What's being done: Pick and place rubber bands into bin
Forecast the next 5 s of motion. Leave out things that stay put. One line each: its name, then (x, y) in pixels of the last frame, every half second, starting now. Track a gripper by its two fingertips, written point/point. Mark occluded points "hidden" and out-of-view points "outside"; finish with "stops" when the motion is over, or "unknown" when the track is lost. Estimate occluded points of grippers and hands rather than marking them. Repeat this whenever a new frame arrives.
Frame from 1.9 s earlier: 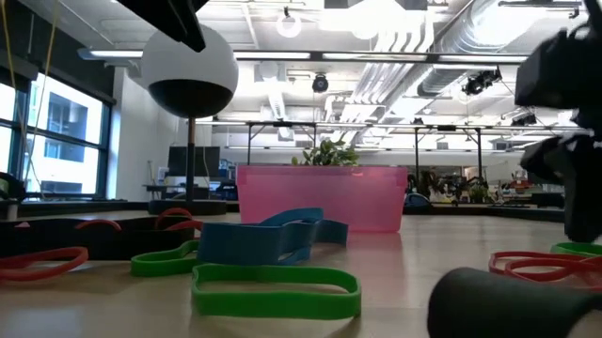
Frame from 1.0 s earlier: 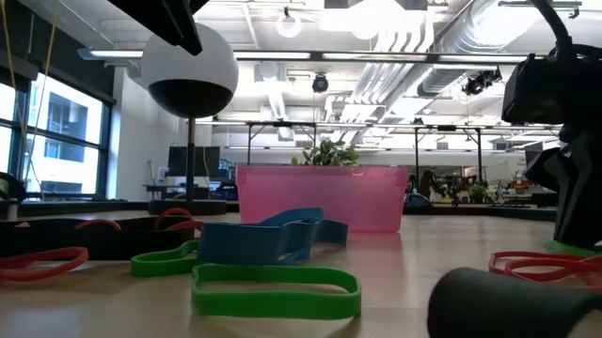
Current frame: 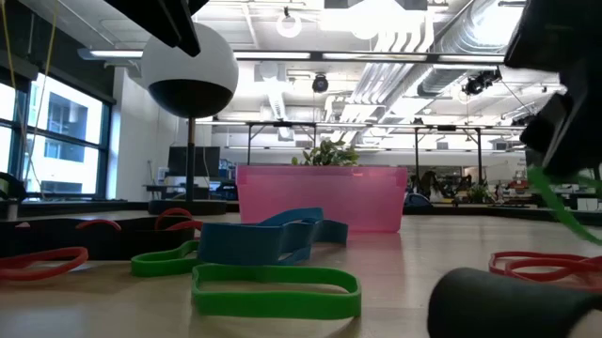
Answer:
green rubber band: (569, 205) (510, 89) (422, 64) (373, 93) (349, 126) (318, 155) (294, 168) (295, 170) hidden hidden hidden
robot's left gripper: (199, 42)/(182, 33) (199, 42)/(182, 33) (203, 39)/(187, 29) (210, 37)/(197, 28) (213, 37)/(200, 29) (214, 37)/(203, 29) (211, 37)/(200, 27) (212, 37)/(202, 28) (206, 36)/(191, 25) (128, 15)/outside outside
robot's right gripper: (551, 174)/(550, 174) (491, 54)/(491, 54) (399, 45)/(399, 45) (363, 81)/(363, 81) (348, 87)/(348, 87) (319, 151)/(319, 151) (296, 158)/(296, 158) (292, 156)/(299, 160) (288, 140)/(296, 152) (337, 60)/(334, 75) (452, 10)/(437, 31)

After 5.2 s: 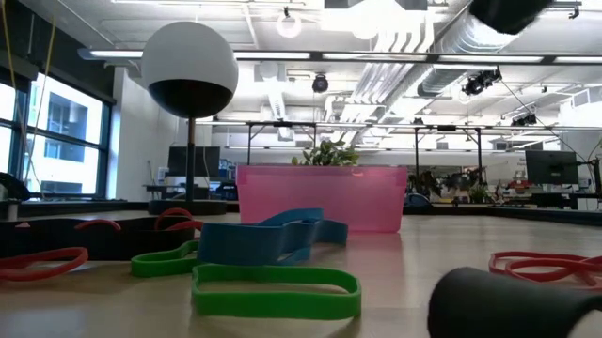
robot's right gripper: (516, 8)/(494, 31) outside/(599, 14) outside outside outside/(486, 21) outside/(499, 12) (521, 3)/(497, 28) (500, 16)/(481, 39) (488, 26)/(472, 47) (482, 41)/(469, 59) (483, 44)/(469, 62)

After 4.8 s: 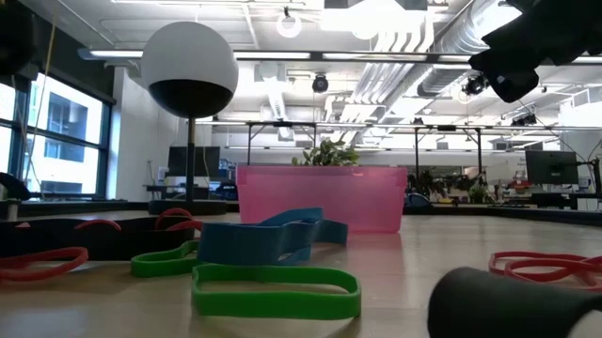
black rubber band: hidden hidden hidden (314, 110) (333, 157) hidden hidden hidden hidden hidden hidden
robot's left gripper: outside outside (267, 17)/(267, 17) (320, 74)/(320, 74) (331, 116)/(331, 116) (326, 116)/(325, 114) outside outside (97, 8)/outside (85, 32)/(29, 11) (71, 38)/(13, 21)
robot's right gripper: (482, 44)/(469, 62) (483, 45)/(469, 63) (484, 46)/(470, 64) (485, 55)/(473, 74) (480, 58)/(470, 77) (480, 58)/(471, 78) (507, 40)/(498, 71) (494, 68)/(487, 95) (537, 10)/(509, 52) outside/(579, 154) outside/(571, 219)

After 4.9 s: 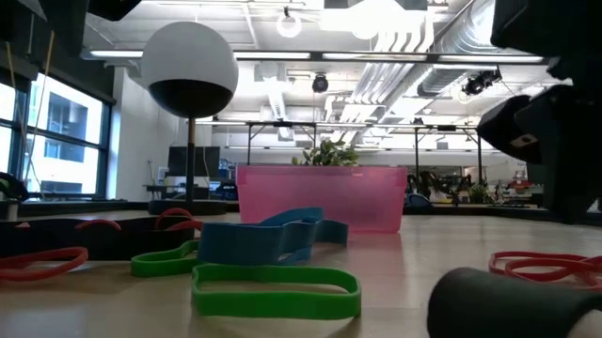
red rubber band: (544, 265) (544, 265) (544, 265) (541, 265) (541, 266) (537, 187) hidden hidden (334, 105) (331, 137) hidden
red rubber band: (559, 272) (559, 272) (559, 272) (562, 272) (561, 269) (559, 189) hidden hidden (339, 107) (335, 139) hidden
robot's left gripper: (78, 40)/(22, 24) (65, 37)/(7, 21) (66, 37)/(8, 21) (64, 37)/(7, 21) (64, 37)/(6, 21) (64, 37)/(7, 21) (72, 38)/(18, 24) (80, 36)/(29, 22) (133, 12)/outside (151, 5)/outside (161, 2)/outside
robot's right gripper: outside/(562, 217) outside/(579, 223) outside/(583, 230) outside/(587, 262) (600, 262)/(596, 262) (561, 164)/(560, 164) outside outside (348, 36)/(348, 36) (333, 131)/(333, 131) (334, 137)/(336, 139)

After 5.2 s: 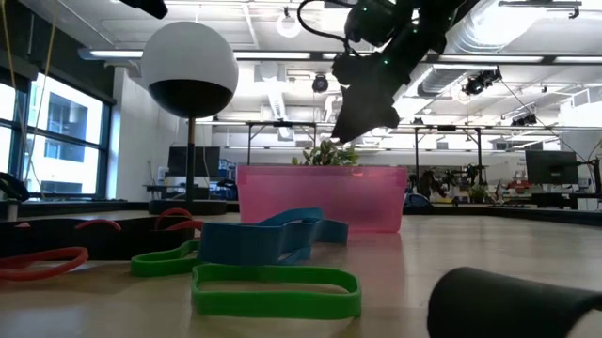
red rubber band: (180, 223) (180, 223) (180, 223) (180, 223) (180, 223) (180, 223) (187, 219) (194, 219) (193, 224) stops
robot's left gripper: (167, 1)/outside (107, 19)/(64, 1) (98, 104)/(59, 87) (88, 183)/(48, 178) (91, 206)/(64, 208) (91, 215)/(73, 217) (97, 217)/(94, 218) (182, 95)/(182, 95) (206, 93)/(204, 92) (168, 182)/(145, 178) (147, 209)/(128, 207)
robot's right gripper: (334, 137)/(340, 142) (353, 93)/(348, 109) (437, 30)/(422, 51) (536, 16)/(513, 39) (523, 18)/(504, 40) (526, 19)/(508, 42) (526, 19)/(508, 42) (531, 36)/(512, 55) (523, 41)/(507, 58) (522, 43)/(507, 59) (522, 46)/(507, 61)

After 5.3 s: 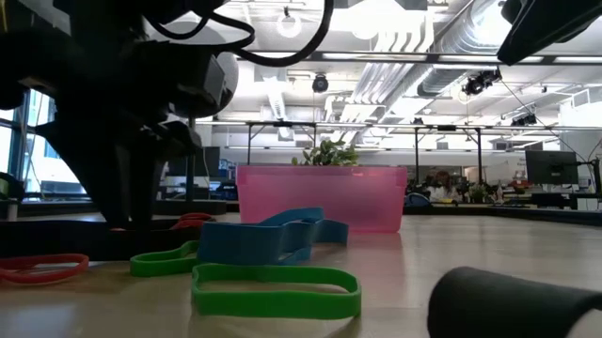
black rubber band: (96, 240) (96, 240) (97, 232) (146, 161) (229, 53) (274, 39) (316, 134) hidden hidden hidden hidden
red rubber band: (193, 224) (191, 224) (197, 217) (200, 221) (196, 237) stops
robot's left gripper: (144, 212)/(125, 211) (148, 231)/(128, 230) (146, 226)/(145, 226) (189, 129)/(189, 129) outside (295, 1)/(295, 1) (322, 102)/(322, 102) (323, 121)/(323, 123) (332, 102)/(329, 99) (226, 33)/(185, 23) (178, 15)/(140, 14)
robot's right gripper: (517, 47)/(503, 61) (516, 48)/(502, 62) (516, 49)/(502, 63) (512, 50)/(499, 64) (498, 57)/(487, 69) (482, 60)/(474, 69) (466, 64)/(460, 73) (460, 62)/(456, 70) (480, 65)/(472, 76) outside/(533, 41) outside

